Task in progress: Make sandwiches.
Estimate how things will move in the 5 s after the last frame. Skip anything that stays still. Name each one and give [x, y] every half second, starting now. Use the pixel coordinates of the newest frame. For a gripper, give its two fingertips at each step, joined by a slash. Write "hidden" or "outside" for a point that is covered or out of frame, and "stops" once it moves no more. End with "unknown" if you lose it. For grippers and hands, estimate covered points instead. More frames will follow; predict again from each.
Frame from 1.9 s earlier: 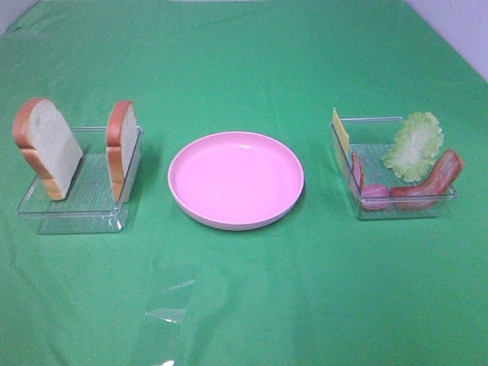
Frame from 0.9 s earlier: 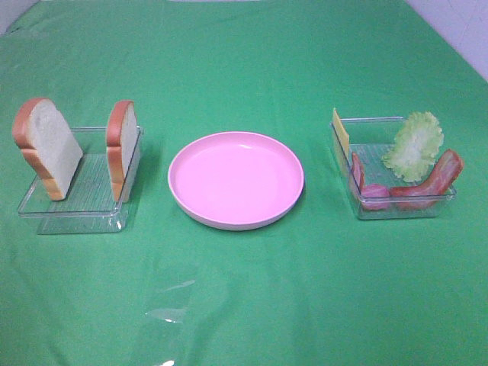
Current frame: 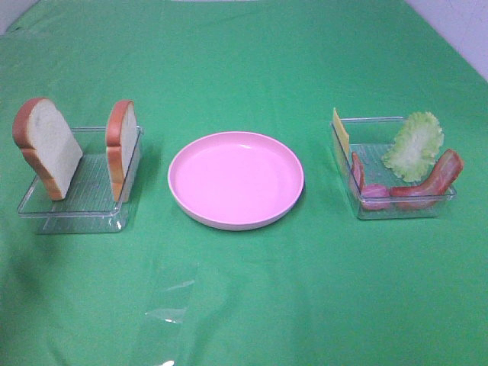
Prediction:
white bread slice: [122, 149] [122, 149] [122, 149] [122, 149] [122, 149] [121, 146] [126, 114] [168, 126] [216, 145] [260, 162] [263, 156]
left gripper: outside [11, 63]/[97, 53] [60, 103]/[143, 111] [81, 133]/[155, 141] [104, 140]/[148, 143] [109, 137]/[131, 139] [112, 103]/[135, 105] [152, 113]/[175, 116] [198, 131]/[221, 135] [241, 148]/[264, 151] [244, 142]/[268, 146]

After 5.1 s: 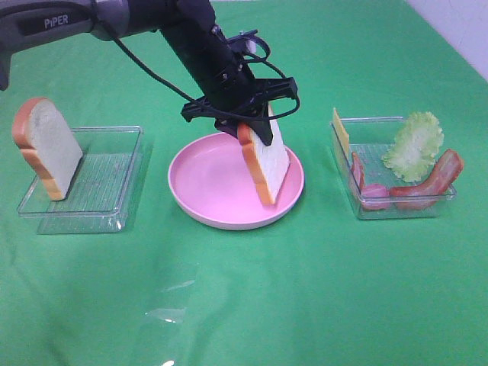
white bread slice: [264, 155] [264, 163] [258, 165] [243, 166] [236, 175] [233, 178] stops
left gripper: [245, 142]/[268, 146] [246, 150]/[269, 154] [235, 151]/[269, 154] [200, 132]/[265, 133] [155, 82]/[226, 89] outside outside outside outside outside outside

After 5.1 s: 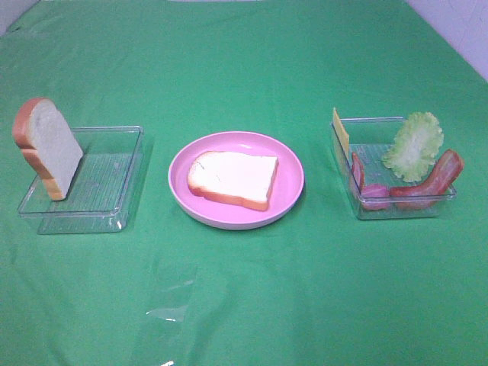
right gripper: outside outside outside outside [477, 91]/[486, 88] [442, 96]/[481, 93] [412, 98]/[475, 95] [402, 130]/[460, 125] [399, 144]/[449, 140] [411, 141]/[438, 138] [423, 137]/[427, 136]

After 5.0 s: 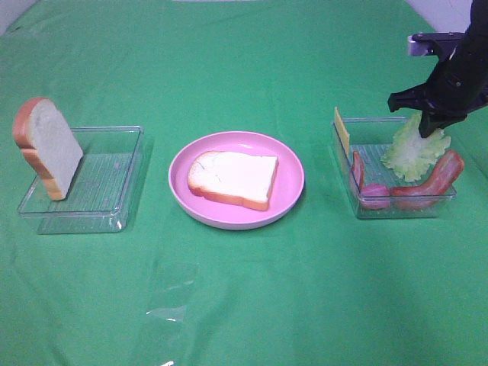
green lettuce leaf: [416, 147] [428, 117] [431, 92] [367, 99] [299, 108] [219, 127] [202, 134] [224, 167] [231, 173] [235, 172] [236, 172]
right gripper: [423, 137]/[427, 136] [432, 107]/[436, 106] [430, 81]/[434, 80] [364, 86]/[368, 85] [294, 94]/[298, 93] [214, 114]/[218, 114] [199, 123]/[203, 122] [230, 155]/[233, 154] [228, 156]/[256, 147] [219, 149]/[278, 129] [257, 108]/[323, 82]

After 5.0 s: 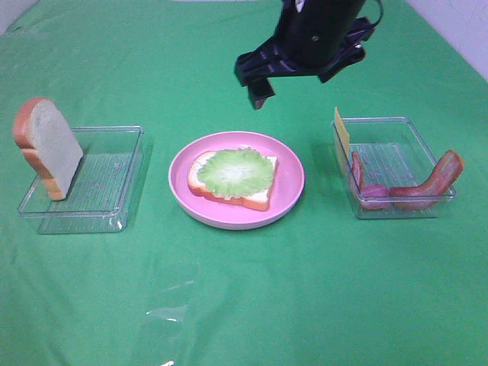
bacon strip: [432, 185] [432, 185] [432, 185] [432, 185] [432, 185] [432, 185] [430, 187] [432, 179] [445, 129] [440, 98] [323, 93]
right gripper: [257, 108]/[323, 82] [413, 115]/[486, 103] [441, 124]/[486, 117] [429, 136]/[486, 130] [412, 171]/[481, 165] [418, 179]/[470, 174] [445, 177]/[454, 175] [448, 166]/[452, 164] [450, 112]/[454, 111] [445, 78]/[449, 78] [326, 77]/[330, 77]

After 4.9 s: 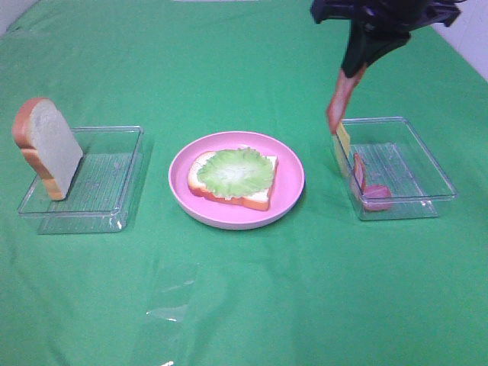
bacon strip: [345, 93] [211, 99] [197, 130] [210, 167] [226, 167] [236, 169] stops
right gripper: [348, 77]/[352, 76] [211, 86]/[215, 85] [198, 120]/[202, 118] [226, 156]/[230, 155] [240, 158]/[250, 153] [224, 171]/[277, 144] [272, 146]/[333, 115] [317, 124]/[387, 90] [332, 136]/[402, 109] [326, 172]/[391, 146] [323, 190]/[381, 165]

